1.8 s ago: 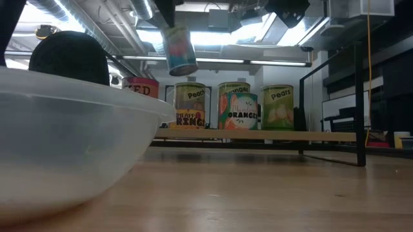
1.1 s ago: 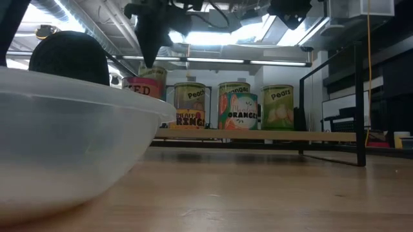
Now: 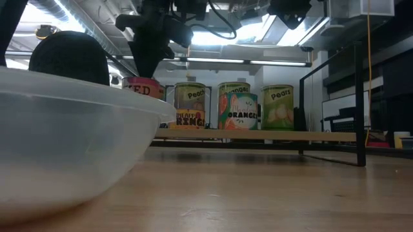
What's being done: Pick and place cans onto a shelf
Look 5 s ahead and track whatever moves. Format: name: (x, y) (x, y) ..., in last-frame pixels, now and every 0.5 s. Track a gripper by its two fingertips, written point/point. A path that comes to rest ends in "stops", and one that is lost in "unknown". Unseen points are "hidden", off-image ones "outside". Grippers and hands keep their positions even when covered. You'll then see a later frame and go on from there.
robot's left gripper: (144, 85)/(141, 84) (151, 58)/(149, 56) (194, 3)/outside outside outside outside stops
robot's right gripper: (270, 3)/(267, 11) outside outside outside outside outside outside outside outside outside outside

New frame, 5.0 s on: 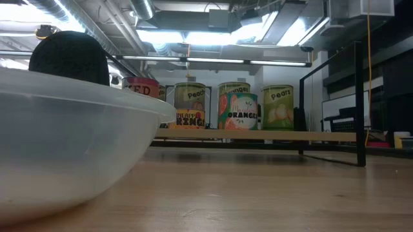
pink diced tomatoes can: hidden hidden hidden hidden hidden hidden hidden hidden hidden (290, 49) (293, 101)
robot's right gripper: outside outside outside outside outside outside outside outside outside (309, 35)/(306, 35) (304, 92)/(301, 92)

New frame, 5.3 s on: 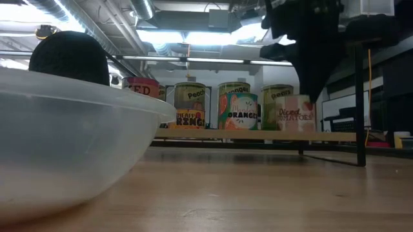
robot's left gripper: outside outside outside outside outside outside (103, 13)/(101, 10) (109, 35)/(107, 34) (105, 48)/(102, 46) (106, 56)/(102, 54) (105, 61)/(102, 58)
robot's right gripper: (311, 103)/(308, 103) (309, 103)/(304, 103) (309, 93)/(299, 93) outside outside outside outside outside (384, 7)/(371, 14) (361, 36)/(352, 40) (334, 51)/(329, 54)

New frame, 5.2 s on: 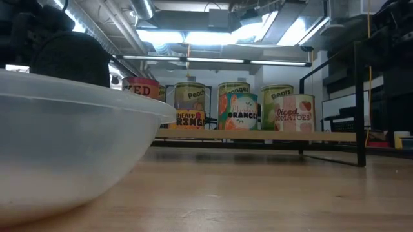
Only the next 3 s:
robot's right gripper: (331, 53)/(327, 56) (328, 55)/(325, 58) (326, 62)/(322, 64) (325, 59)/(322, 62) stops

